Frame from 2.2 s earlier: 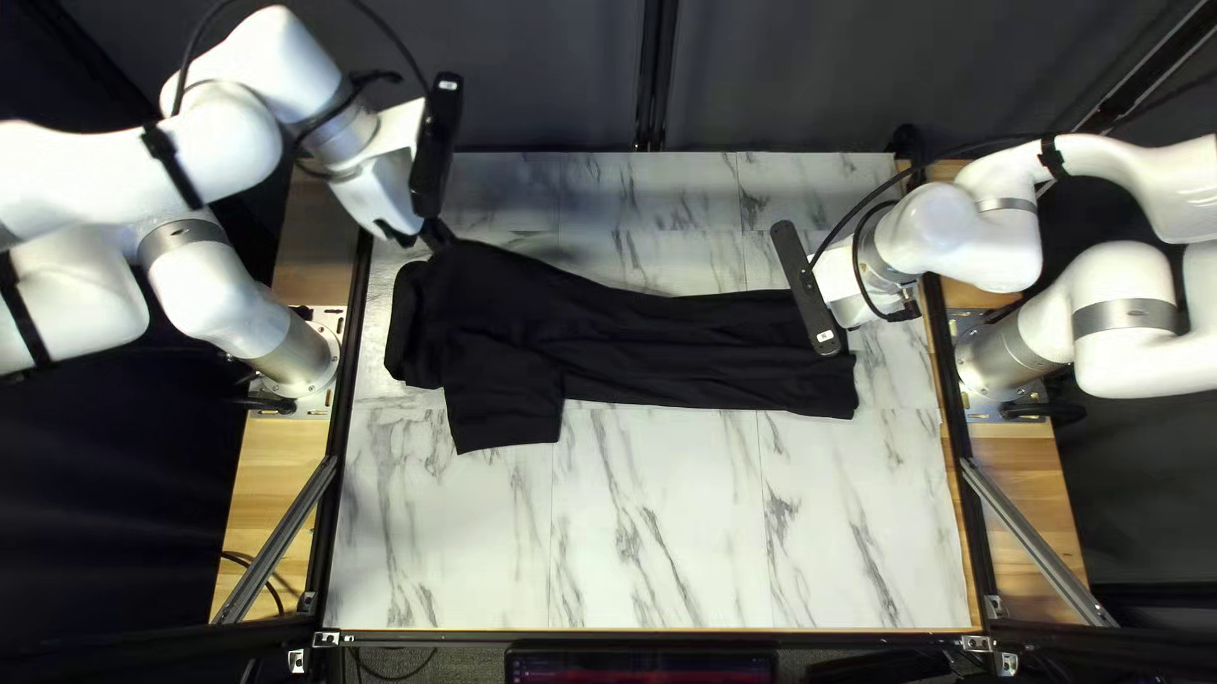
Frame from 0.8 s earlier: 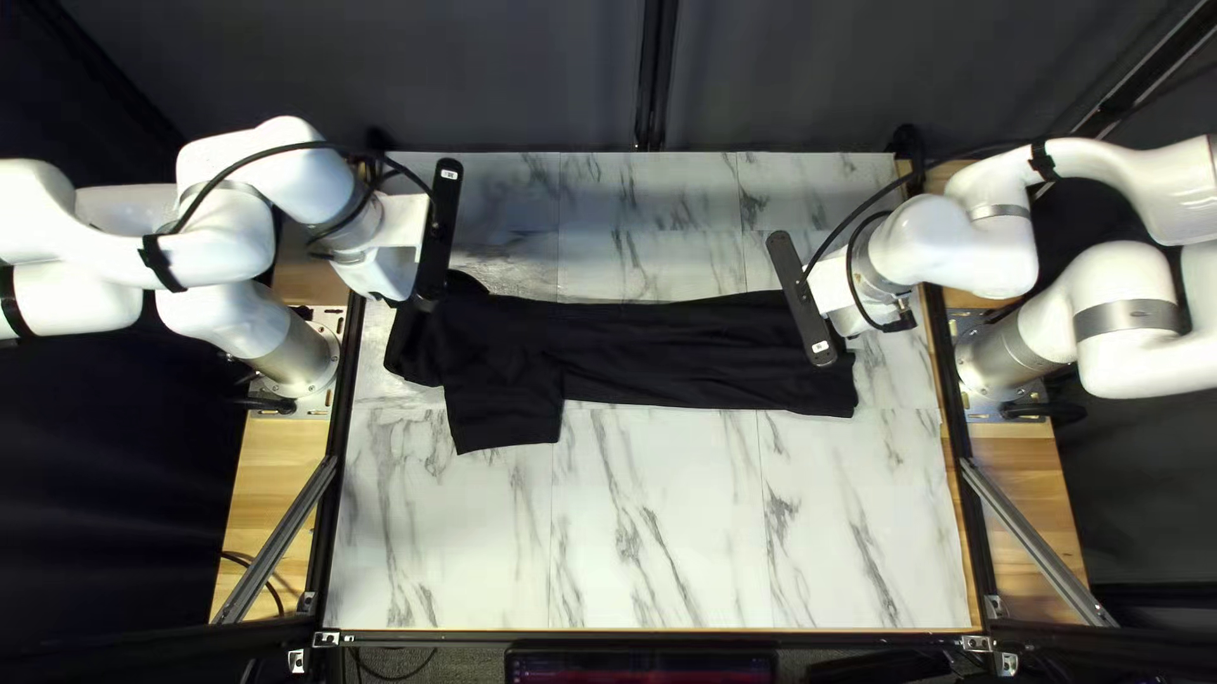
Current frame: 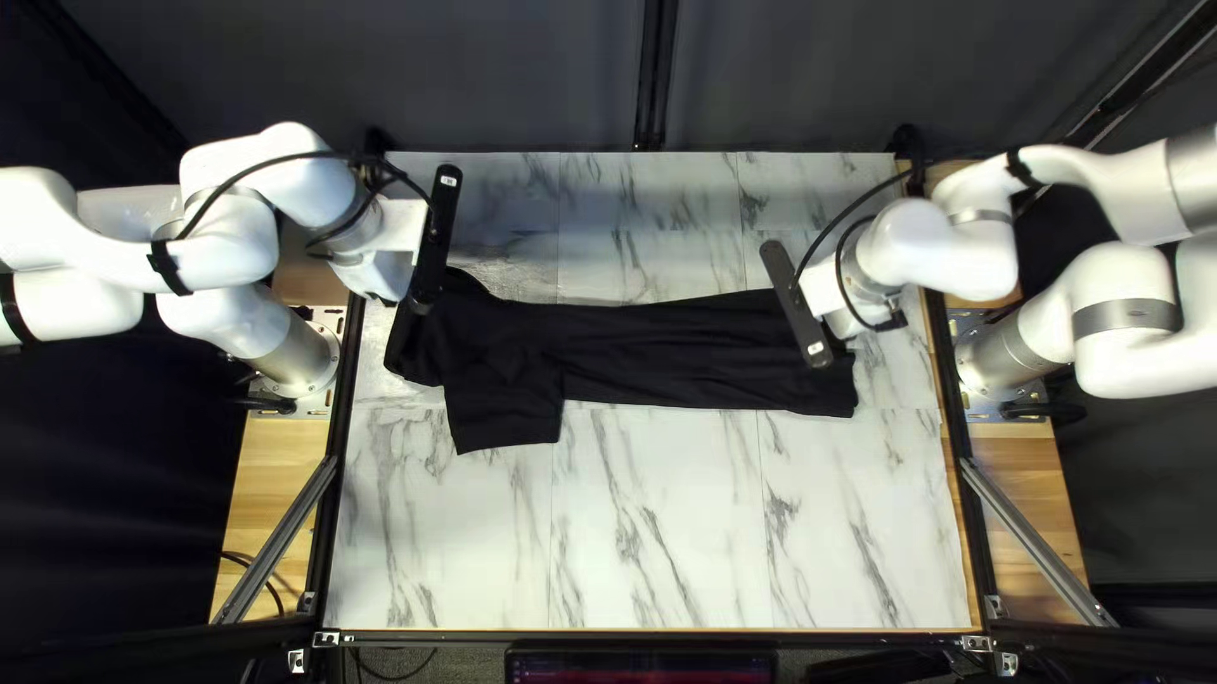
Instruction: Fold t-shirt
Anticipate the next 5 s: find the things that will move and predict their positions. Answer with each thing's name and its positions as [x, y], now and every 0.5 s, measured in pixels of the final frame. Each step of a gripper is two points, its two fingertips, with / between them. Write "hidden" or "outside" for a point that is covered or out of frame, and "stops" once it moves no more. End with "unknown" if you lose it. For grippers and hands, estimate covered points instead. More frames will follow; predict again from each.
left gripper: [428, 310]/[424, 317] [423, 280]/[420, 288] [419, 262]/[417, 270] [415, 262]/[413, 270] [416, 274]/[414, 282] [418, 286]/[416, 294] [423, 314]/[420, 321] [425, 311]/[417, 335] [432, 300]/[414, 347] [433, 287]/[411, 349] [410, 240]/[384, 305]
right gripper: [818, 321]/[821, 329] [826, 280]/[830, 287] [834, 253]/[837, 261] [840, 249]/[844, 257] [835, 277]/[839, 284] [830, 306]/[834, 313] [824, 334]/[828, 342] [820, 324]/[832, 351] [814, 308]/[836, 358] [818, 290]/[847, 350] [848, 247]/[882, 308]

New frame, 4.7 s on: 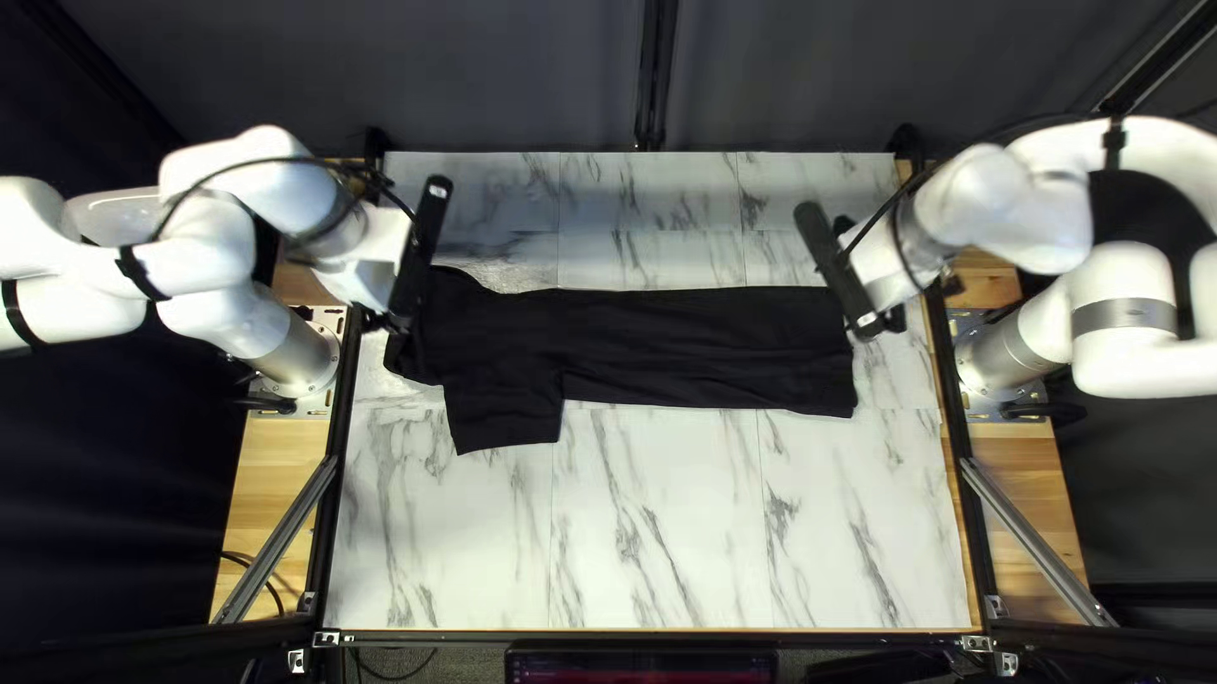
left gripper: [430, 281]/[409, 344] [395, 208]/[365, 274] [413, 237]/[384, 306] [411, 239]/[383, 307] [409, 241]/[382, 308] [423, 262]/[393, 326] [443, 288]/[407, 350] [456, 313]/[418, 373] [445, 329]/[408, 388] stops
right gripper: [825, 279]/[856, 340] [866, 221]/[903, 283] [871, 268]/[898, 340] [898, 249]/[920, 328] [925, 231]/[942, 316] stops

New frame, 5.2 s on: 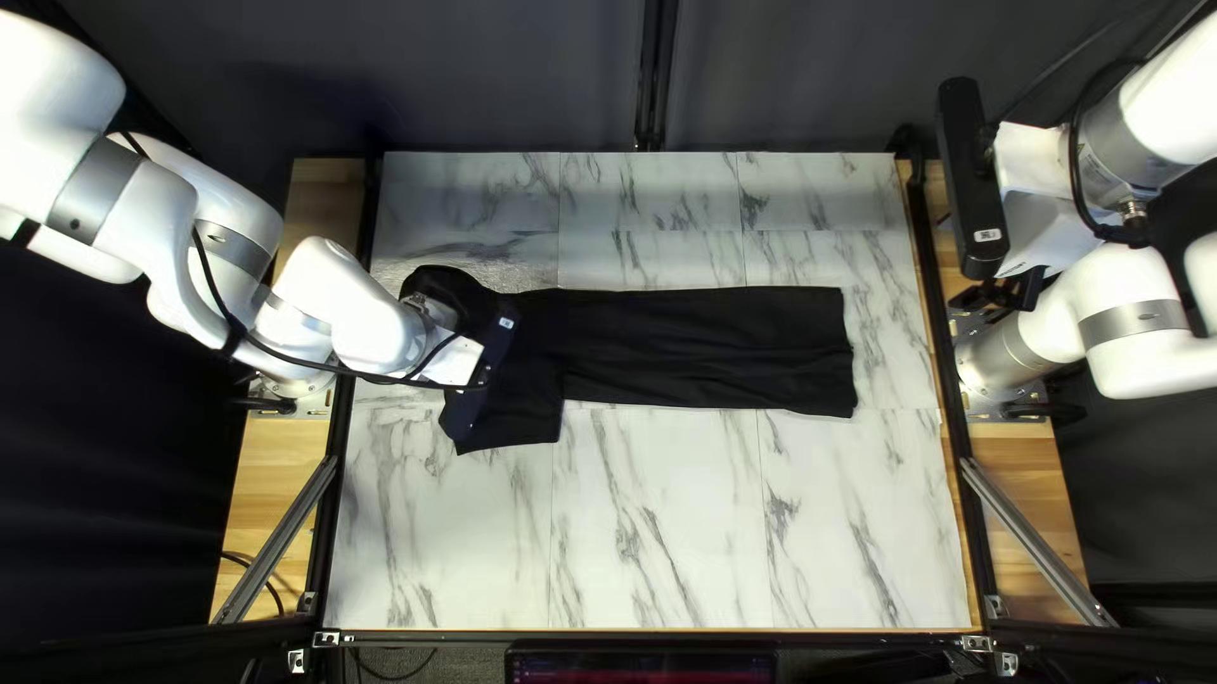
left gripper: [445, 331]/[409, 386] [440, 335]/[402, 391] [437, 336]/[399, 393] [437, 335]/[399, 392] [437, 334]/[399, 391] [439, 339]/[403, 395] [432, 359]/[421, 378] [432, 366]/[428, 374] [435, 361]/[432, 368] [436, 331]/[432, 338] [442, 298]/[438, 306]

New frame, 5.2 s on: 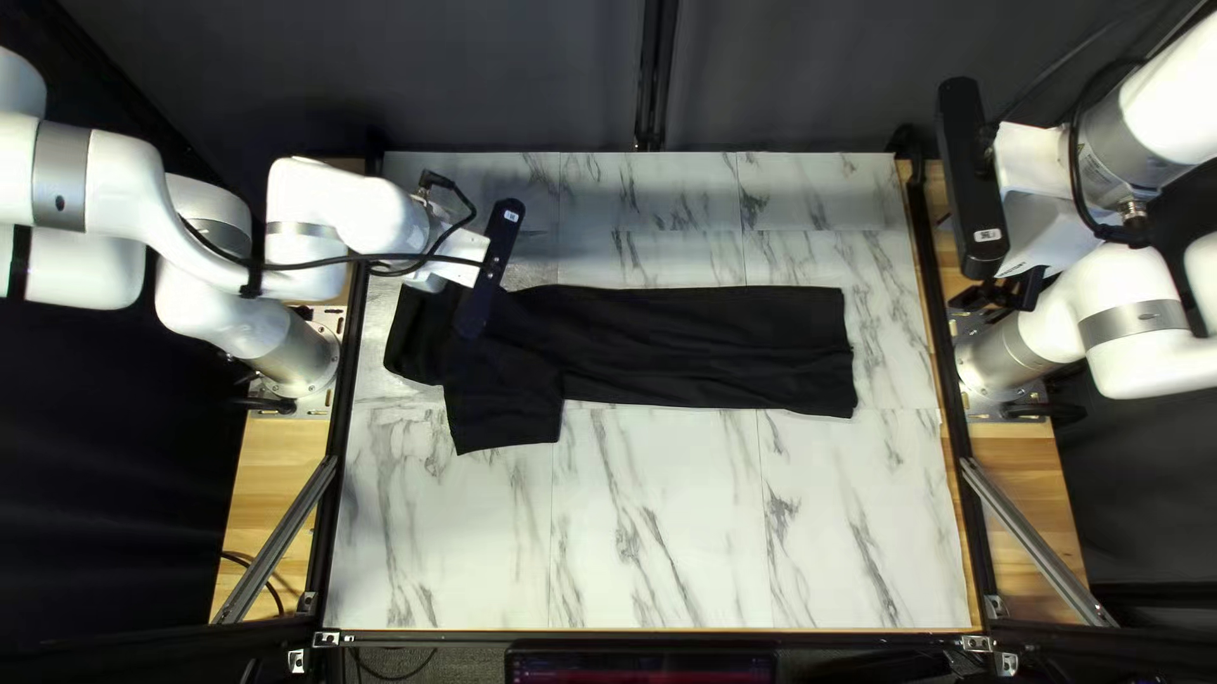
left gripper: [445, 283]/[441, 291] [453, 306]/[440, 332] [461, 329]/[440, 372] [465, 342]/[439, 395] [464, 341]/[437, 395] [463, 340]/[436, 395] [462, 336]/[435, 391] [462, 327]/[435, 382] [461, 331]/[435, 386] [456, 342]/[442, 373] [452, 352]/[446, 363]

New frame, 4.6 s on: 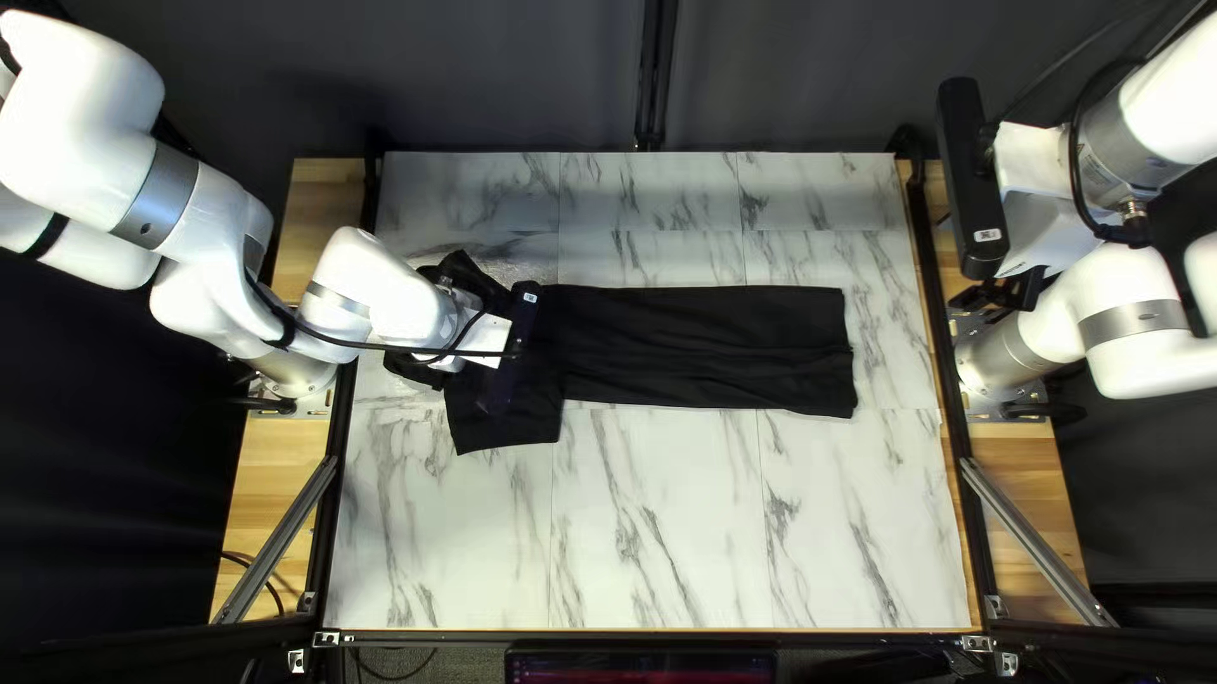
left gripper: [454, 346]/[445, 369] [451, 353]/[447, 361] [451, 345]/[447, 353] [451, 355]/[447, 362] [452, 376]/[448, 384] [448, 398]/[445, 405] [436, 420]/[433, 428] [436, 436]/[432, 444] [449, 431]/[434, 466] [475, 413]/[456, 467] [497, 410]/[478, 471]

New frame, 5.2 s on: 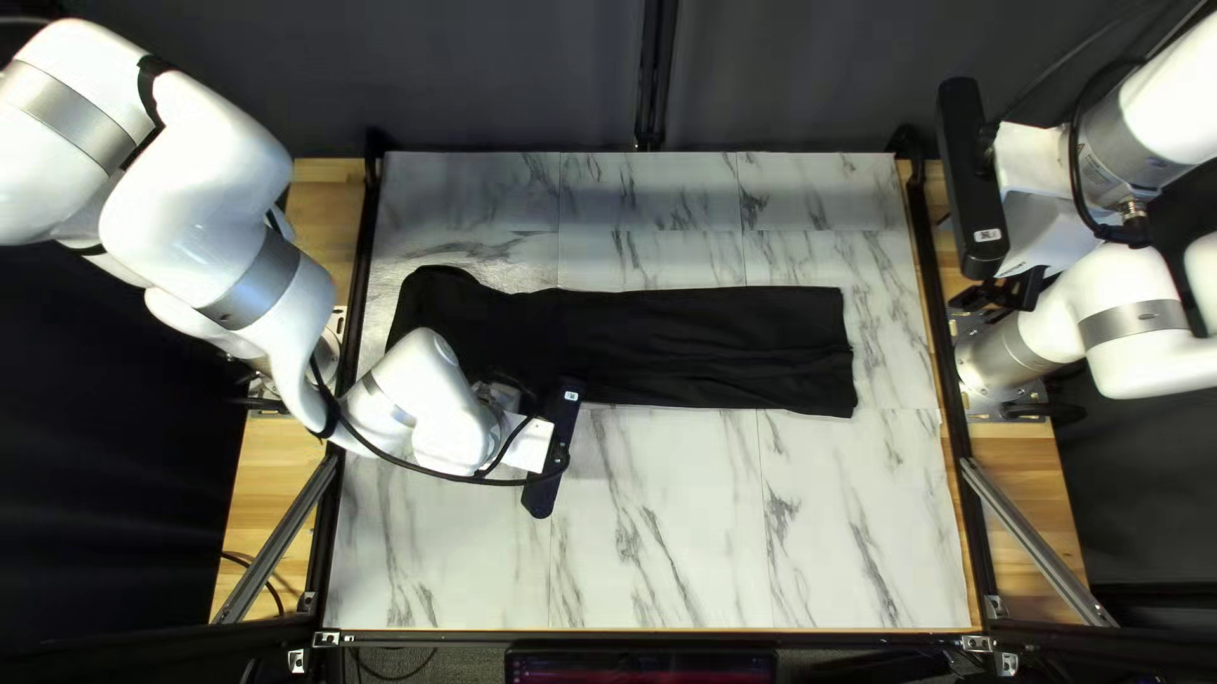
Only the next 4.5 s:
left gripper: [504, 412]/[487, 473] [500, 413]/[485, 473] [500, 420]/[489, 481] [502, 423]/[491, 484] [505, 421]/[495, 477] [508, 424]/[499, 480] [510, 426]/[503, 484] [511, 433]/[508, 470] [509, 436]/[507, 443] [506, 408]/[504, 416]

